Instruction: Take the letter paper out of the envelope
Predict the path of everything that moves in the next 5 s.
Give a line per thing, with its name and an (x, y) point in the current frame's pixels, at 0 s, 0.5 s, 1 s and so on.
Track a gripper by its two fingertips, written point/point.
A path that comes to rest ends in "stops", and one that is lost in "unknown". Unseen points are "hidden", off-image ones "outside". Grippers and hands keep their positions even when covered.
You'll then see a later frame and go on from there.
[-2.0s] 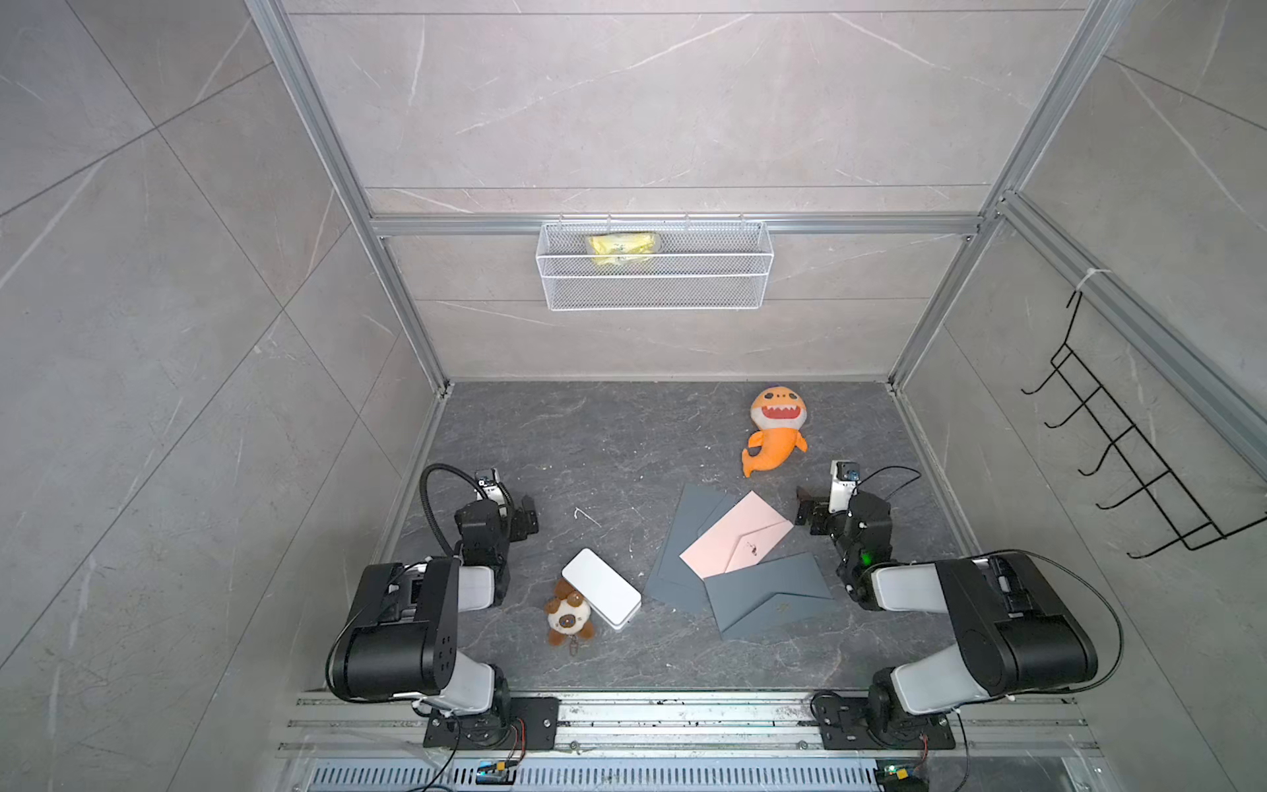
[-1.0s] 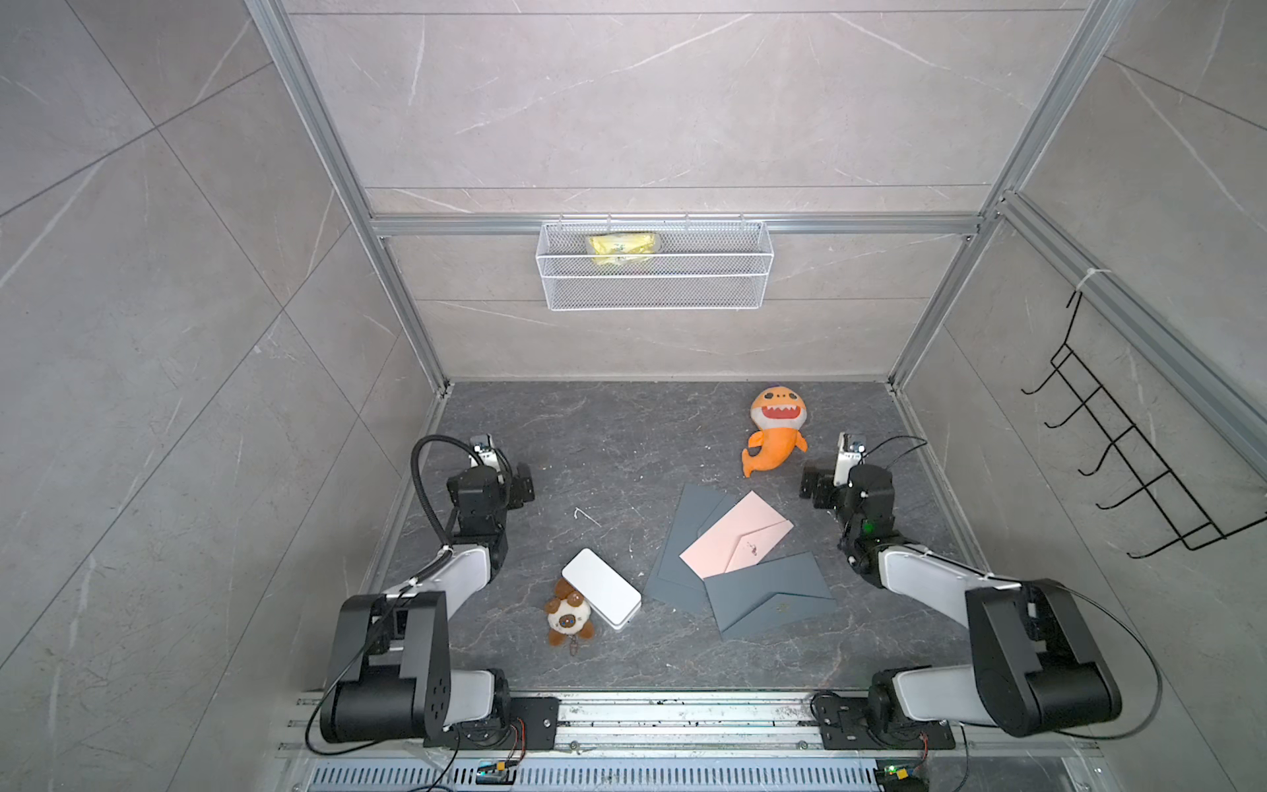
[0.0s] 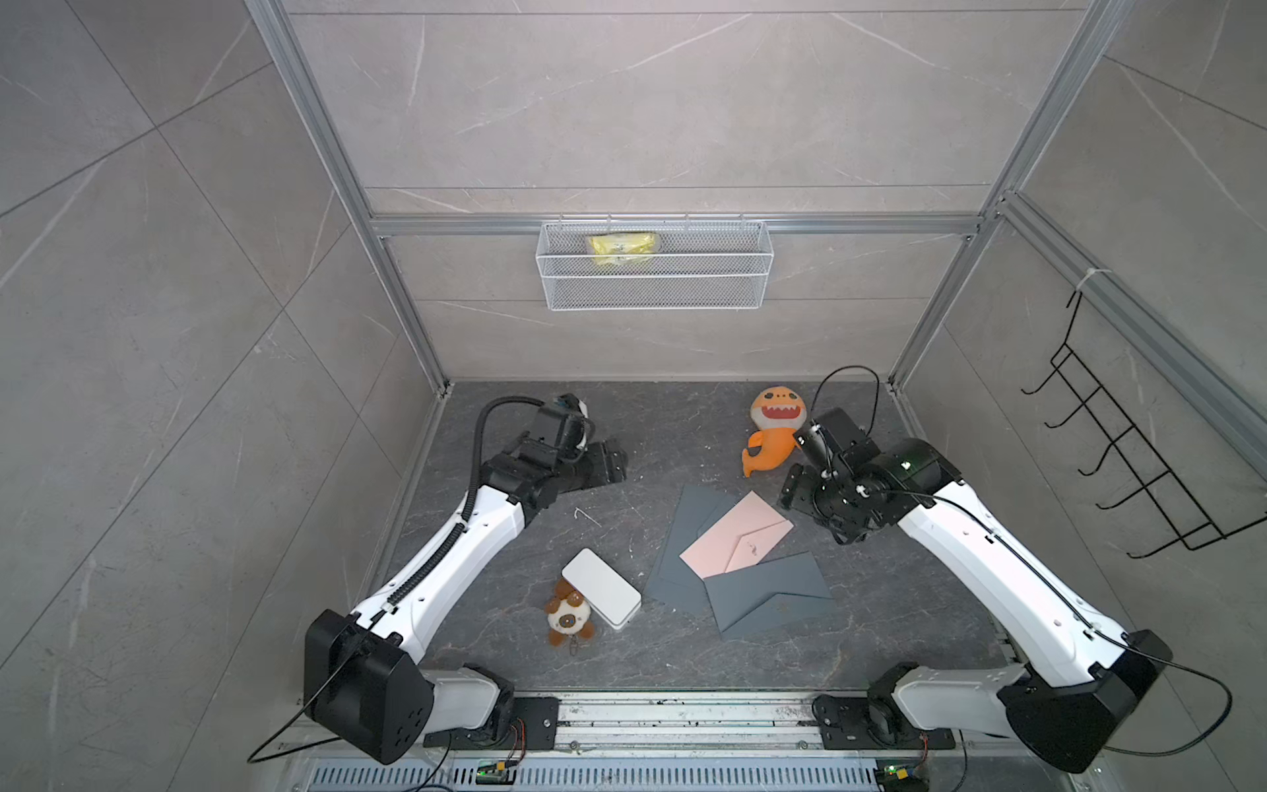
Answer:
dark grey envelope: (768, 594) (768, 594) (765, 592) (763, 590) (760, 588) (739, 504) (717, 432) (689, 406) (677, 396) (663, 386) (663, 380)
beige letter paper: hidden hidden hidden hidden (758, 590) (736, 508) (712, 436) (677, 410) (663, 400) (651, 390) (651, 386)
robot's left gripper: (585, 466)/(626, 457) (657, 557)/(692, 565) (674, 579)/(708, 591) (675, 578)/(708, 590) (681, 571)/(714, 582) (694, 498)/(731, 502) (653, 440)/(683, 428) (647, 418)/(666, 405) (647, 399)/(656, 385) (650, 393)/(652, 389) (649, 382)/(649, 382)
robot's right gripper: (786, 498)/(833, 519) (777, 582)/(814, 613) (764, 597)/(794, 627) (769, 611)/(791, 633) (793, 600)/(794, 601) (820, 490)/(822, 491) (738, 425)/(739, 426) (711, 398)/(712, 399) (701, 388)/(701, 389) (698, 383)/(698, 383) (701, 394)/(705, 407)

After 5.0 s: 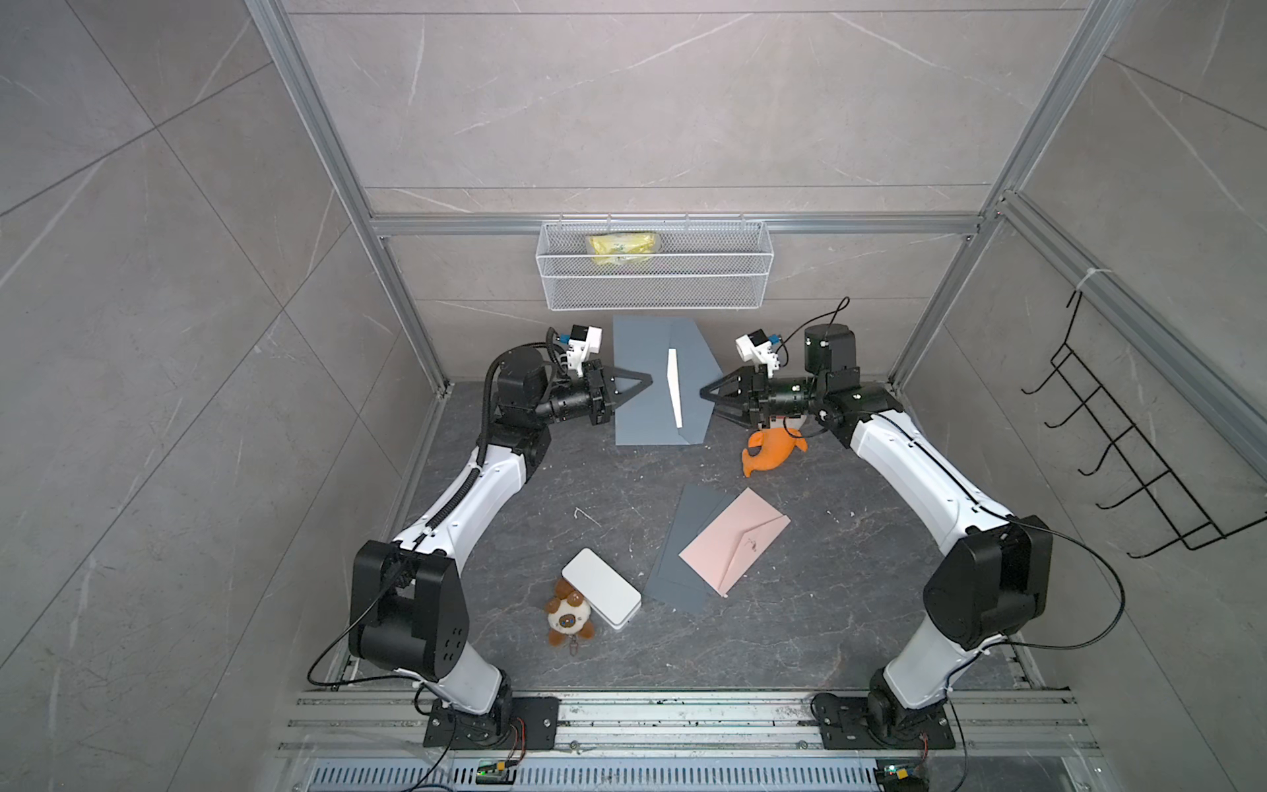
dark grey envelope: (663, 380) (661, 377) (659, 374) (661, 374) (669, 382) (701, 388) (692, 390) (685, 403) (679, 410) stops
beige letter paper: (651, 386) (651, 383) (651, 380) (653, 378) (657, 384) (689, 392) (681, 396) (675, 409) stops
robot's left gripper: (649, 382)/(649, 382) (650, 376)/(650, 376) (651, 376)/(651, 375) (651, 376)/(651, 376) (648, 391)/(653, 376) (630, 401)/(649, 381) (672, 402)/(697, 389) (665, 406)/(687, 397) (669, 409)/(685, 403) stops
robot's right gripper: (701, 394)/(705, 407) (692, 404)/(696, 418) (673, 403)/(675, 417) (673, 399)/(673, 407) (678, 403)/(678, 404) (705, 410)/(706, 411) (694, 416)/(695, 416) (685, 430)/(686, 430) stops

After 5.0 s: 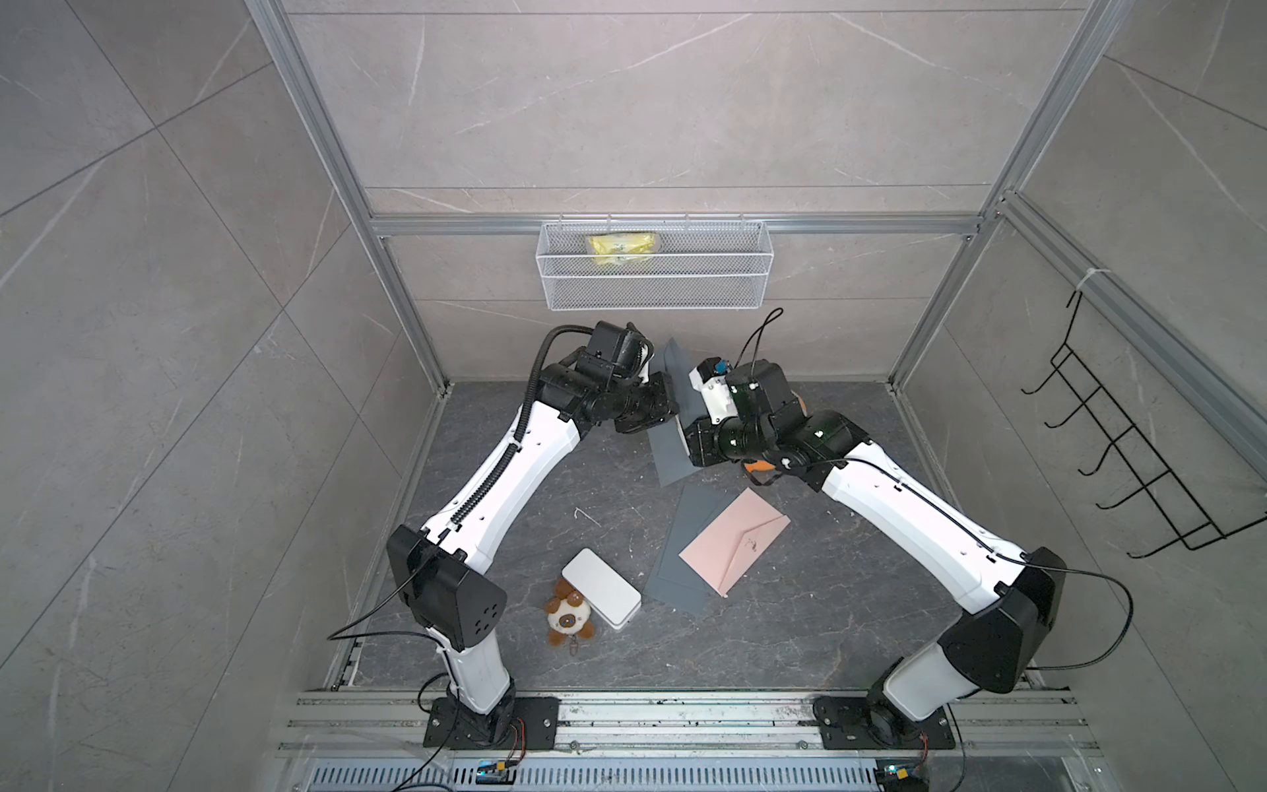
dark grey envelope: (681, 414) (690, 418) (738, 451) (812, 503) (854, 551) (864, 554) stops
beige letter paper: (673, 418) (683, 415) (686, 424) (685, 440) (686, 452) (688, 453) (686, 443) (681, 419) (682, 406) stops
robot's left gripper: (678, 409)/(678, 408) (688, 401)/(688, 401) (690, 375)/(690, 375) (680, 401)/(680, 401) (682, 441)/(682, 441) (684, 439)/(684, 439) (681, 434)/(682, 434) (667, 402)/(667, 402) stops
robot's right gripper: (682, 437)/(683, 436) (694, 444)/(695, 443) (721, 436)/(722, 436) (826, 481)/(827, 482) (860, 564)/(860, 565) (860, 585)/(867, 607) (861, 539)/(880, 577) (742, 438)/(764, 469) (715, 417)/(721, 445) stops

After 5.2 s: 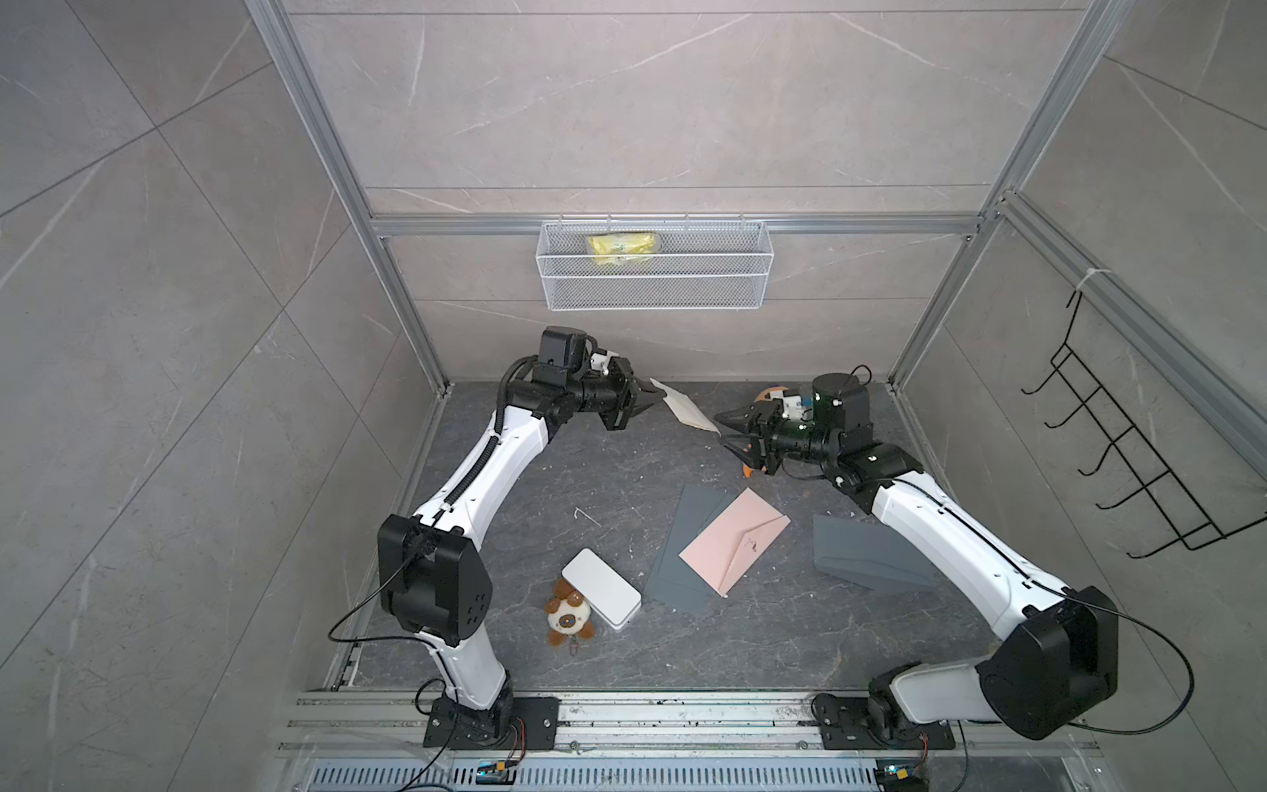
beige letter paper: (685, 408) (687, 410) (688, 413) (691, 413) (696, 413) (700, 412) (704, 411) (708, 410) (717, 408) (727, 375) (692, 415)
robot's left gripper: (664, 394)/(664, 394) (662, 402)/(662, 402) (665, 403)/(665, 403) (667, 403)/(668, 402) (672, 405)/(672, 405) (677, 405)/(677, 405) (685, 398)/(685, 398) (691, 404)/(691, 404) (700, 406)/(700, 406) (666, 410)/(681, 378) (636, 410)/(649, 370)
robot's right gripper: (715, 418)/(719, 438) (718, 419)/(724, 439) (719, 421)/(725, 442) (719, 424)/(727, 447) (717, 417)/(719, 437) (722, 408)/(722, 427) (722, 405)/(720, 423) (721, 404)/(719, 420) (714, 407)/(714, 413) (720, 383)/(721, 383) (700, 449)/(701, 448)

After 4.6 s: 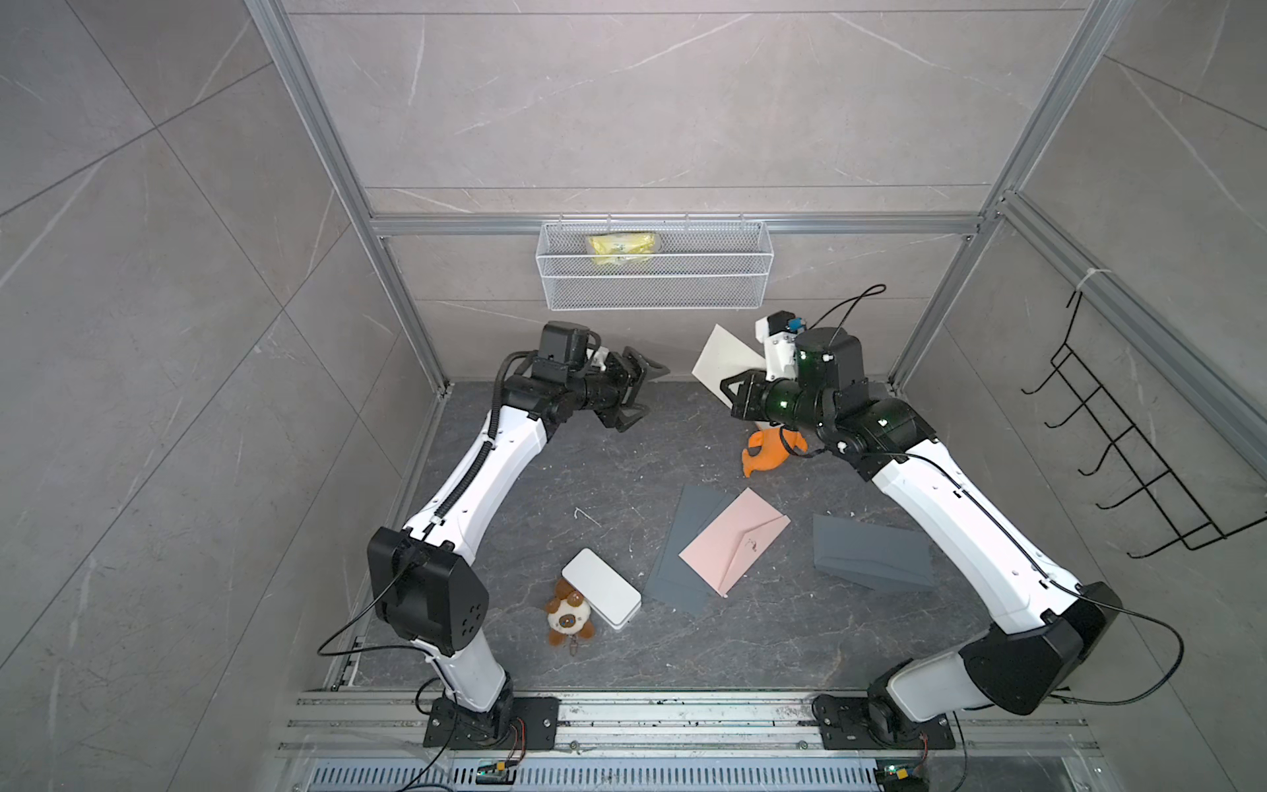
beige letter paper: (729, 366) (683, 428) (670, 433) (664, 430) (658, 420) (653, 412) (654, 411) (625, 424) (572, 460) (550, 495) (548, 505)
robot's left gripper: (651, 406)/(667, 371) (637, 416)/(651, 376) (659, 441)/(669, 416) (663, 421)/(663, 420) (646, 391)/(646, 390) (638, 383)/(638, 383) (640, 381)/(640, 381) (628, 394)/(628, 394) (555, 442)/(555, 442) (541, 467)/(541, 467) (526, 487)/(526, 487)
robot's right gripper: (722, 385)/(723, 386) (695, 444)/(696, 443) (682, 438)/(683, 437) (681, 437)/(682, 435) (690, 455)/(722, 417) (697, 408)/(709, 425) (672, 415)/(677, 434) (682, 427)/(693, 445) (696, 442)/(713, 453) stops

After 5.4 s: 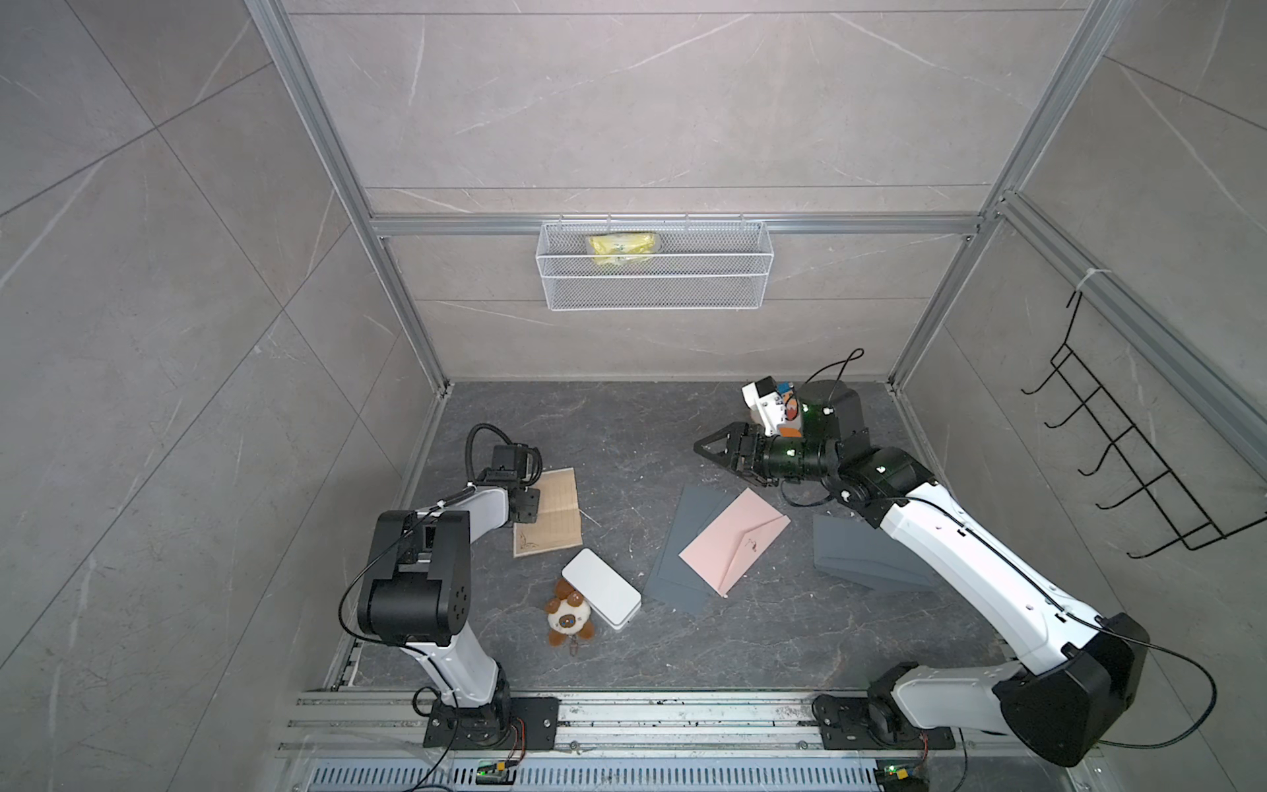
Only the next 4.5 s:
beige letter paper: (546, 513) (546, 509) (546, 509) (546, 513) (524, 524) (511, 531) stops
robot's left gripper: (507, 502)/(523, 503) (500, 467)/(525, 463) (542, 492)/(558, 483) (548, 526)/(564, 512) (516, 539)/(533, 526) (513, 542)/(532, 529) (527, 520)/(547, 506) (561, 518)/(582, 504) (589, 511)/(609, 499) (617, 504)/(638, 492)
robot's right gripper: (695, 447)/(713, 458) (705, 455)/(727, 467) (731, 469)/(757, 482) (732, 476)/(759, 488) (738, 485)/(768, 498) (751, 519)/(790, 538) (745, 529)/(780, 554) (739, 537)/(768, 560) (748, 548)/(764, 560) (767, 553)/(768, 553)

